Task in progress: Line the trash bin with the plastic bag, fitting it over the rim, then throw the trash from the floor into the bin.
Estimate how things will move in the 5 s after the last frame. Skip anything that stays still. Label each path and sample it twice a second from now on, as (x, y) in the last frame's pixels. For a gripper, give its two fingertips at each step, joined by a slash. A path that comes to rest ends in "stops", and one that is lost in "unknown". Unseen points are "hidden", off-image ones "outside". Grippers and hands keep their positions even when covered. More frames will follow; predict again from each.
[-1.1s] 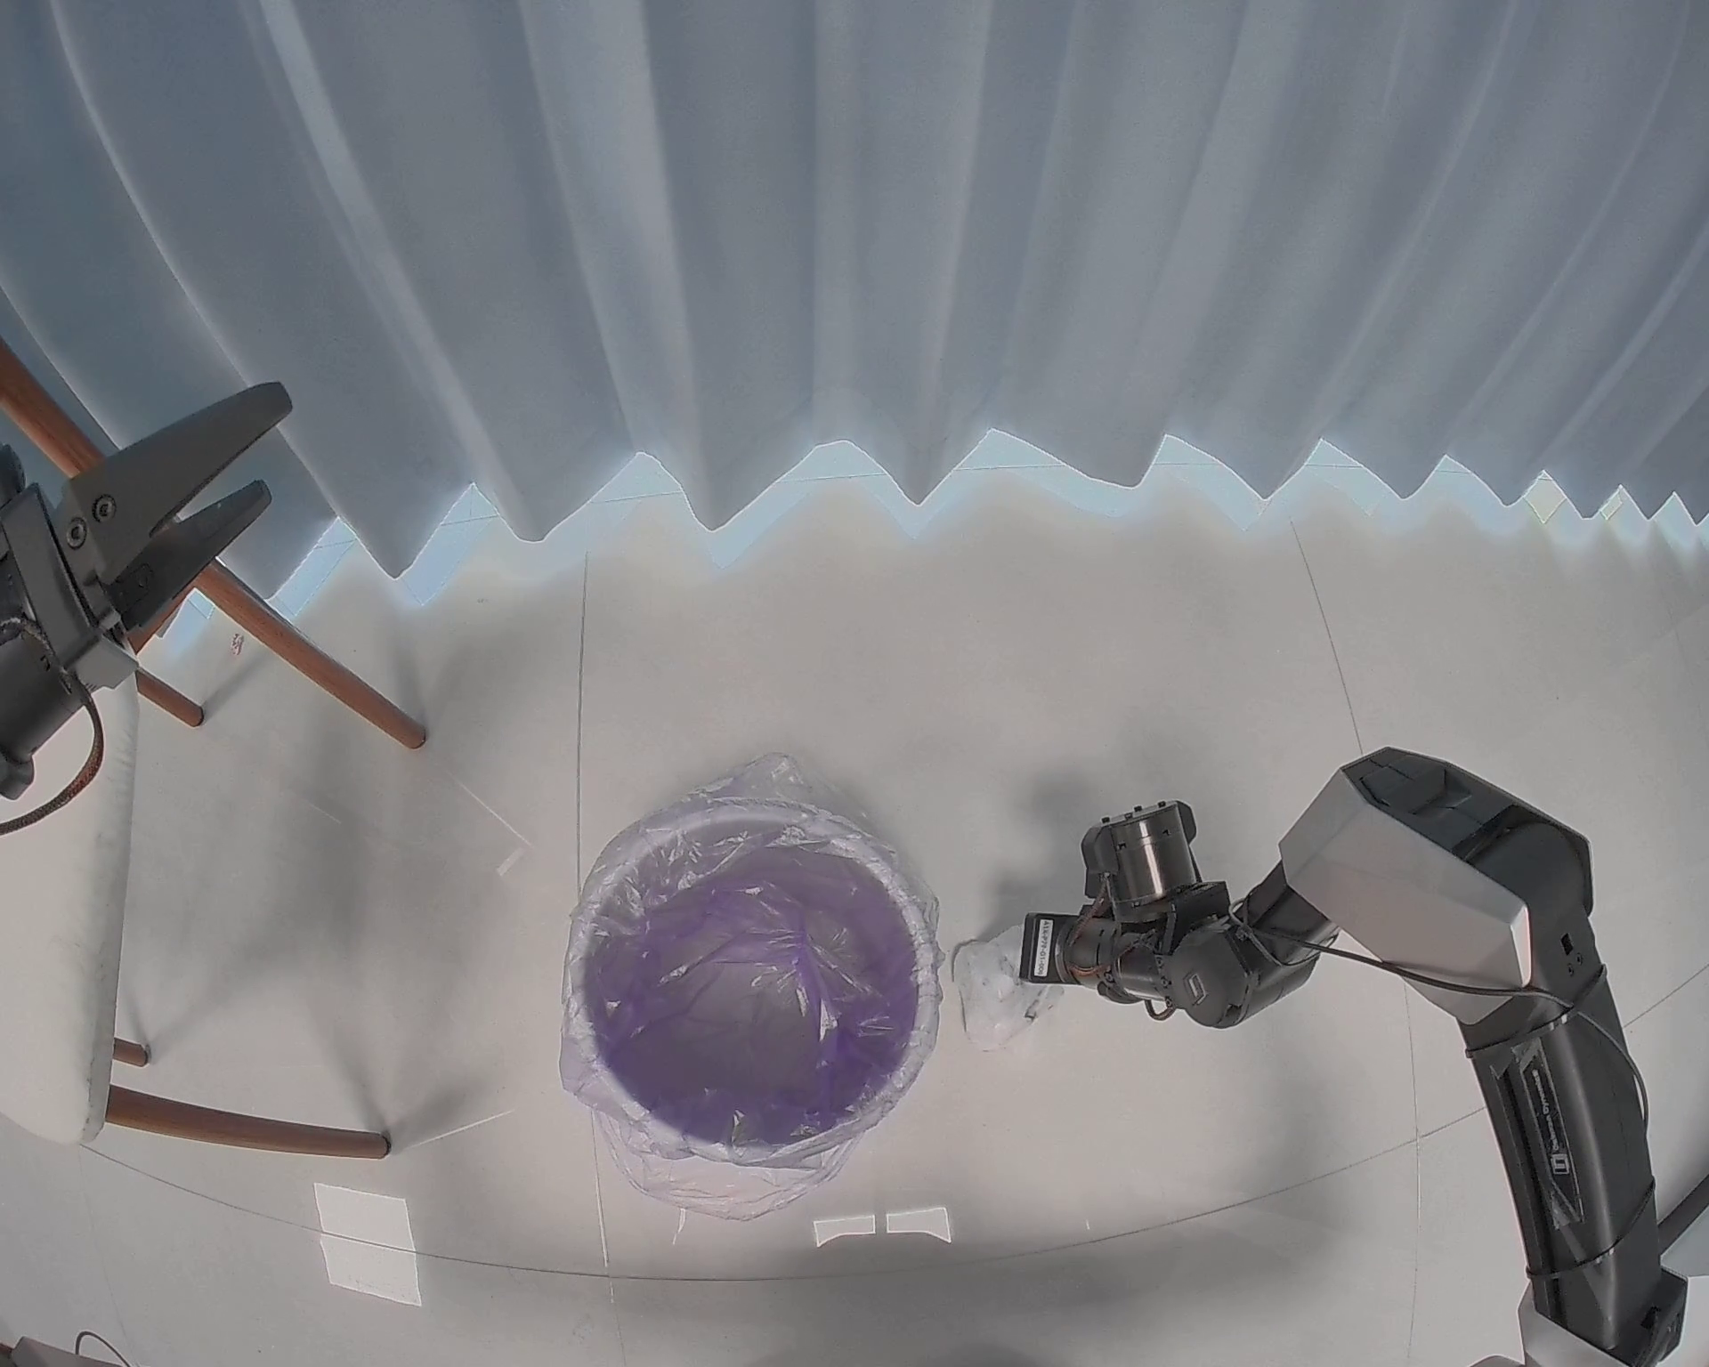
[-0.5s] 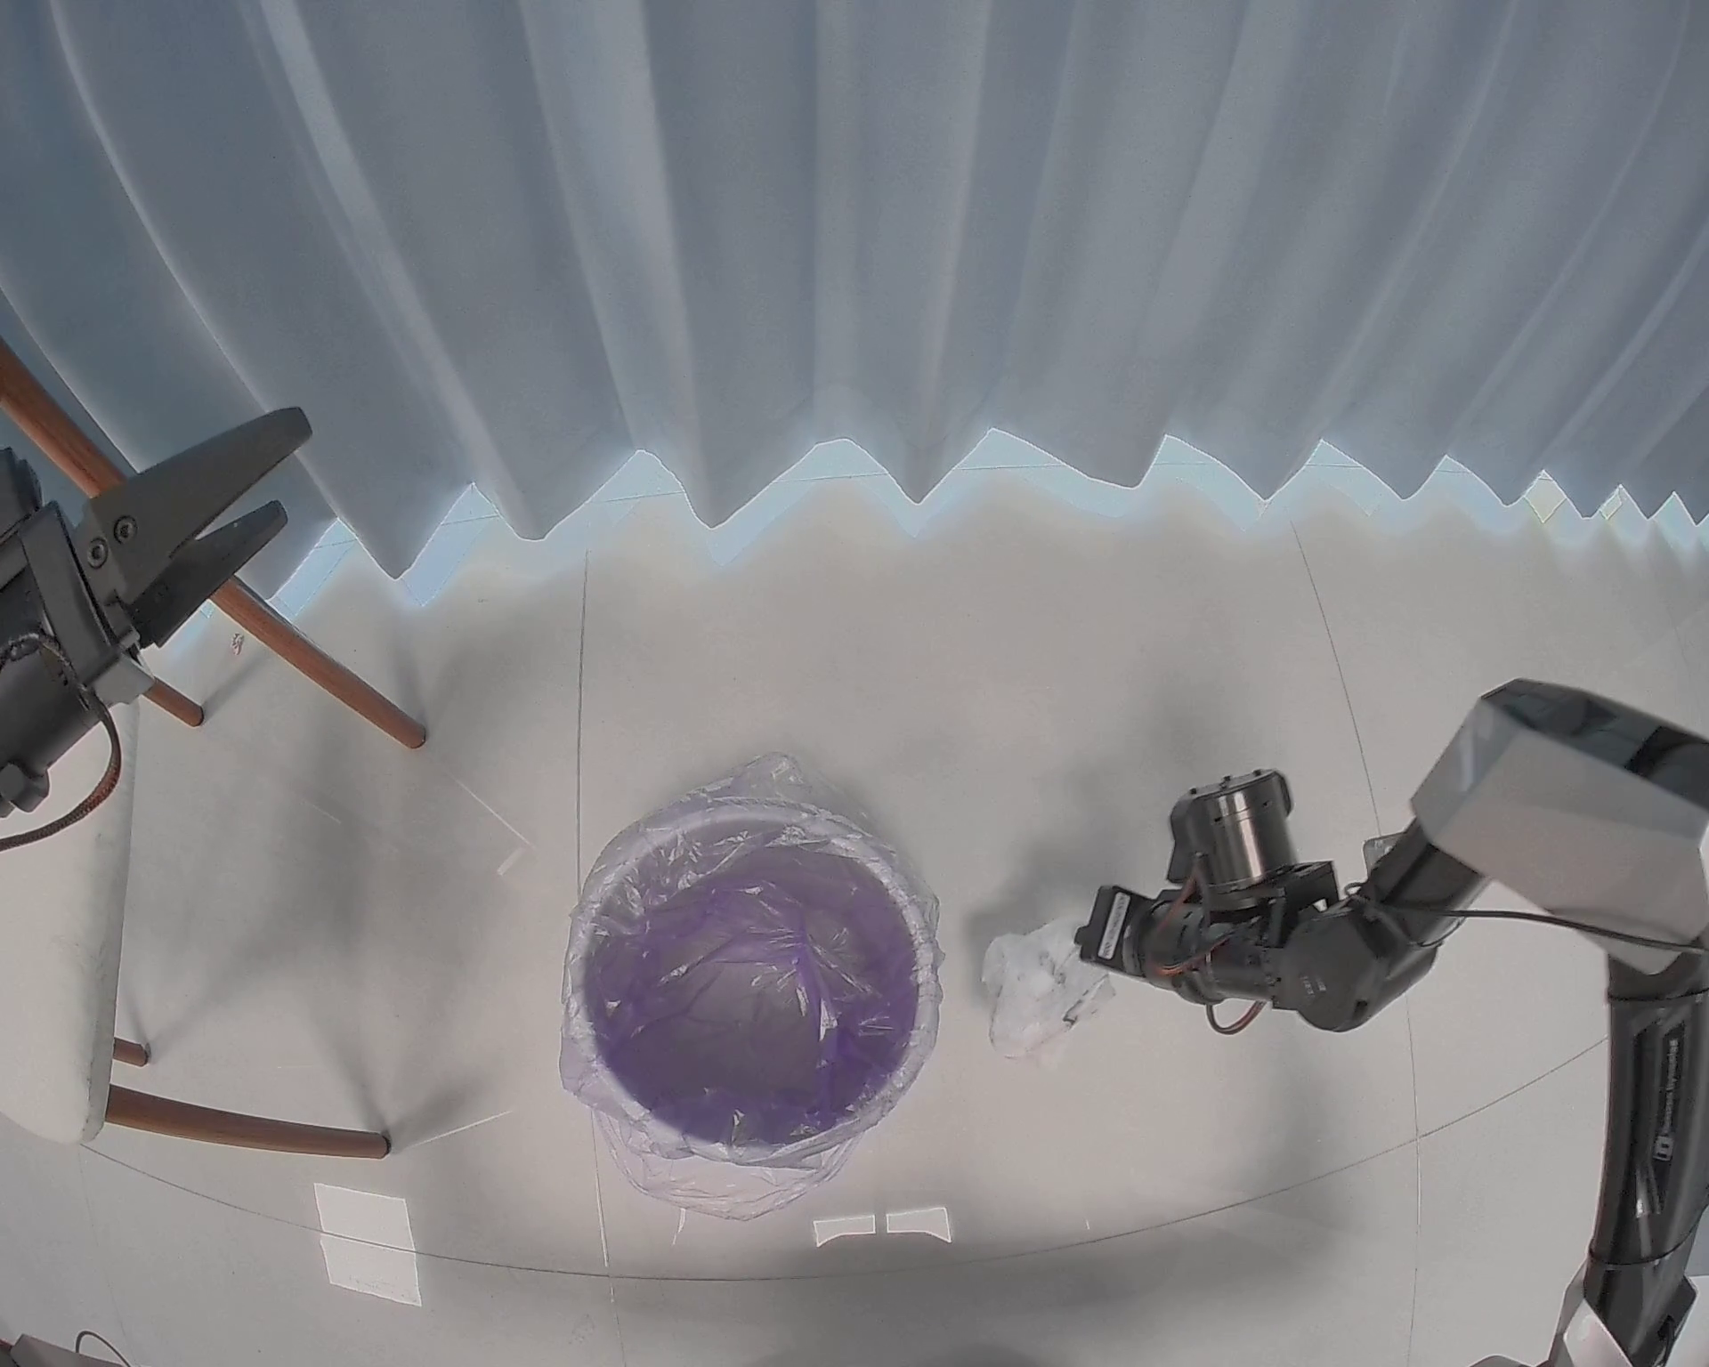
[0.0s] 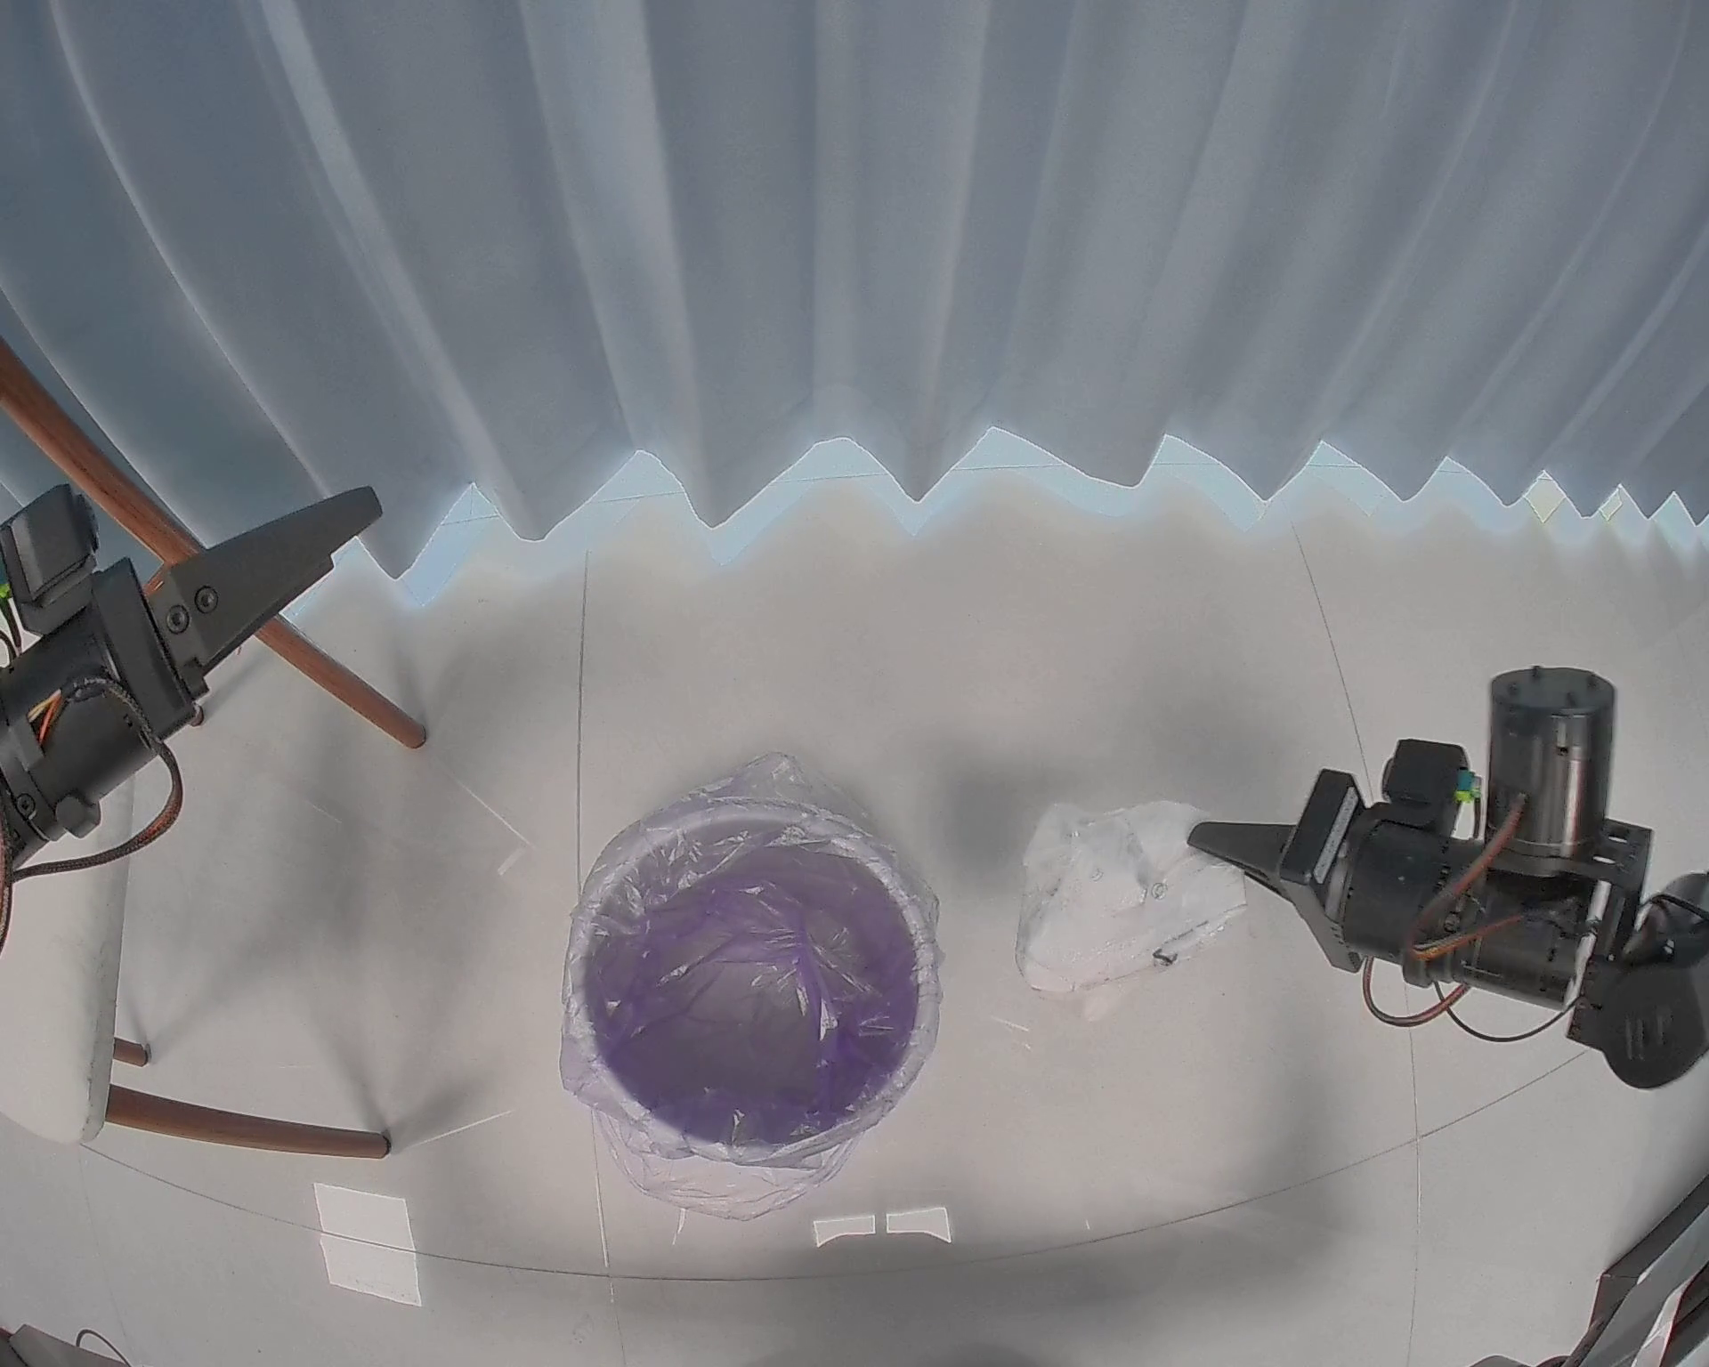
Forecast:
crumpled white plastic trash: (1127, 900) (980, 856) (881, 898) (832, 947) (810, 957) (797, 964) stops
robot's left gripper: (322, 552)/(363, 504) (329, 546)/(375, 506) (335, 555)/(381, 519) (338, 563)/(385, 528) (337, 564)/(384, 529) (338, 566)/(385, 532) (343, 573)/(391, 544) (342, 579)/(393, 561) (176, 563)/(188, 596) outside/(13, 1125) (90, 1159)/(207, 1216)
robot's right gripper: (1200, 843)/(1205, 849) (1101, 787)/(1104, 791) (943, 883)/(949, 885) (900, 913)/(906, 914) (836, 915)/(894, 922) (866, 824)/(963, 846) (1349, 691)/(1430, 716) (1612, 877)/(1670, 875) (1641, 1101)/outside (1636, 1117)/outside (1638, 1115)/outside

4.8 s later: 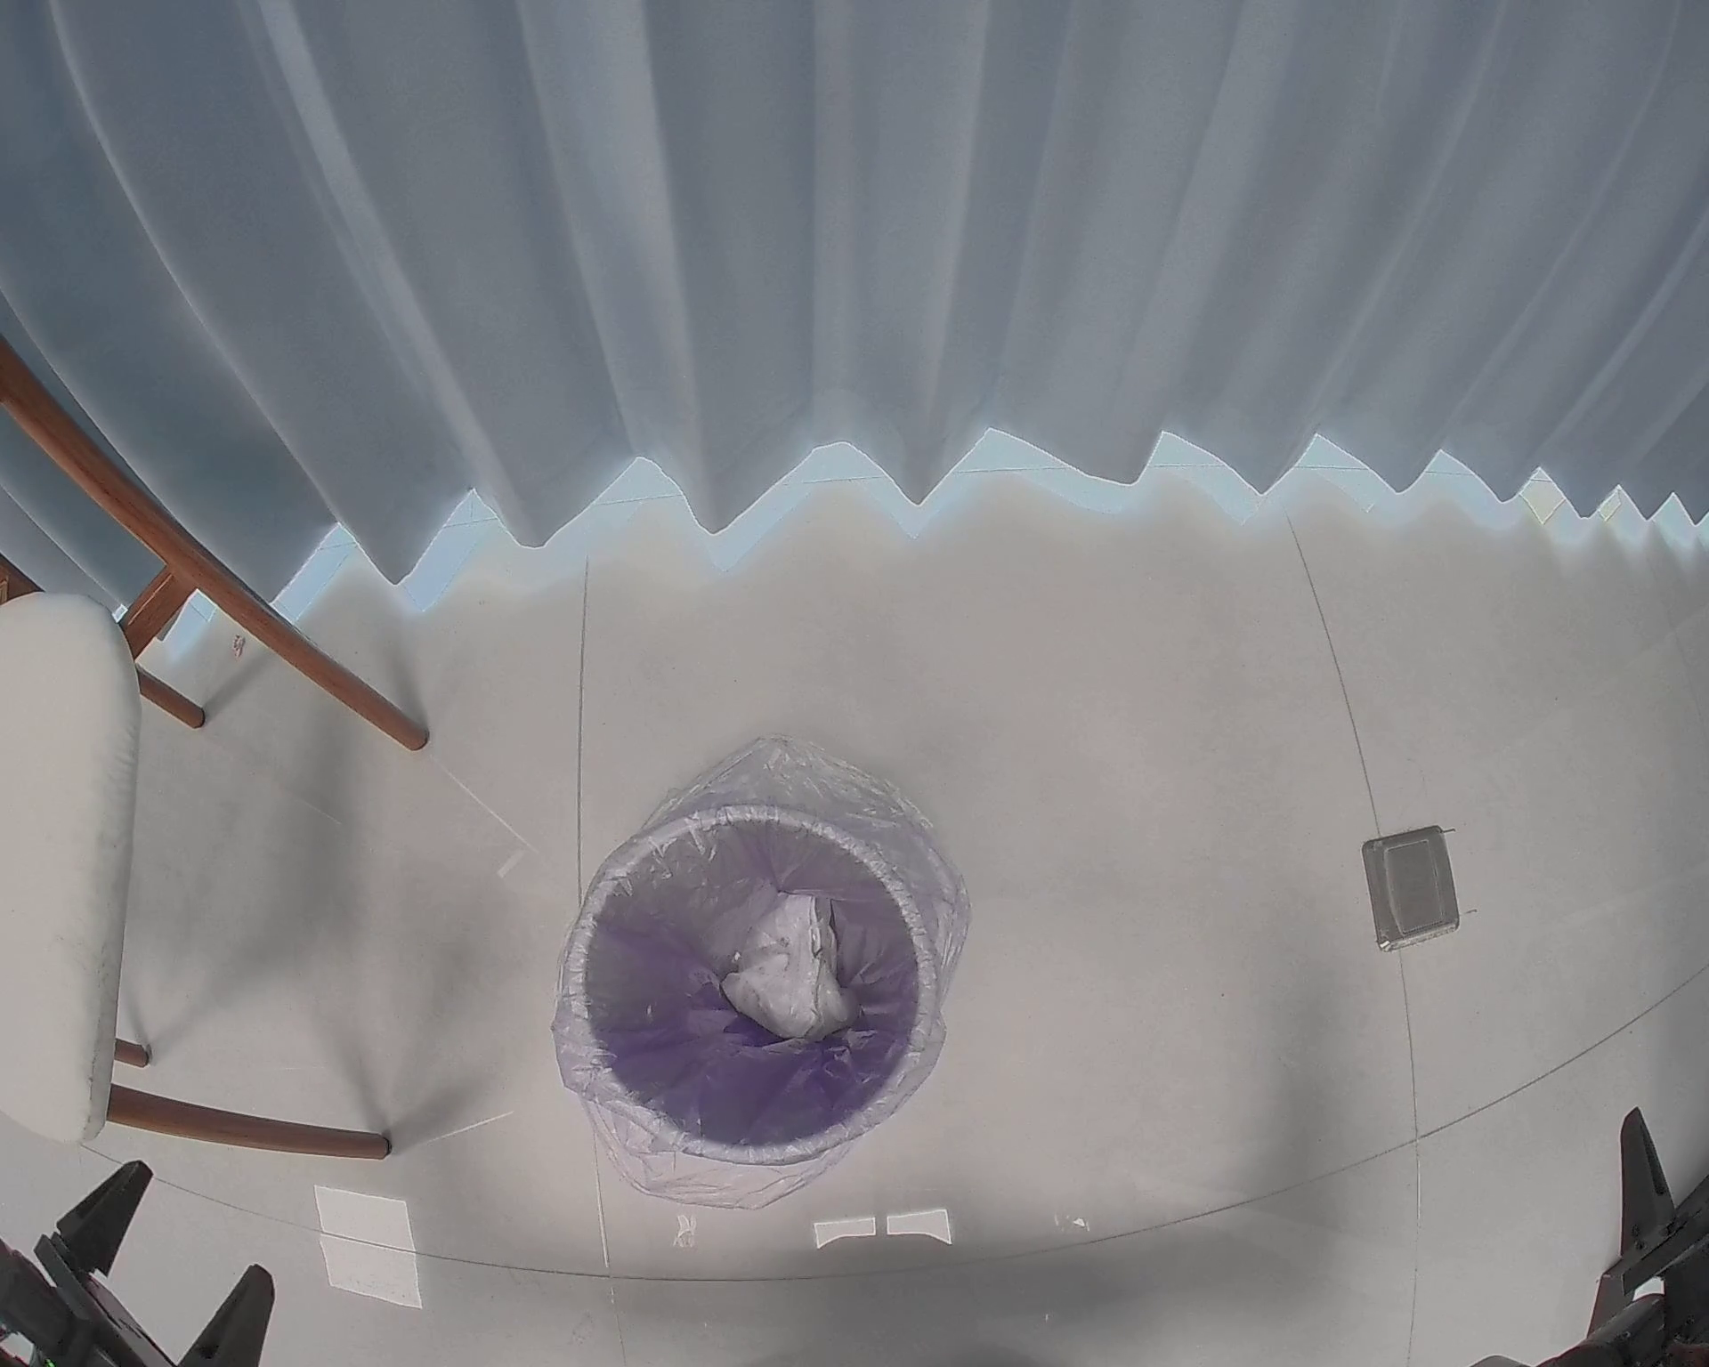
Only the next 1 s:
robot's left gripper: (144, 1166)/(258, 1274) (58, 1143)/(176, 1192) (80, 1149)/(200, 1211)

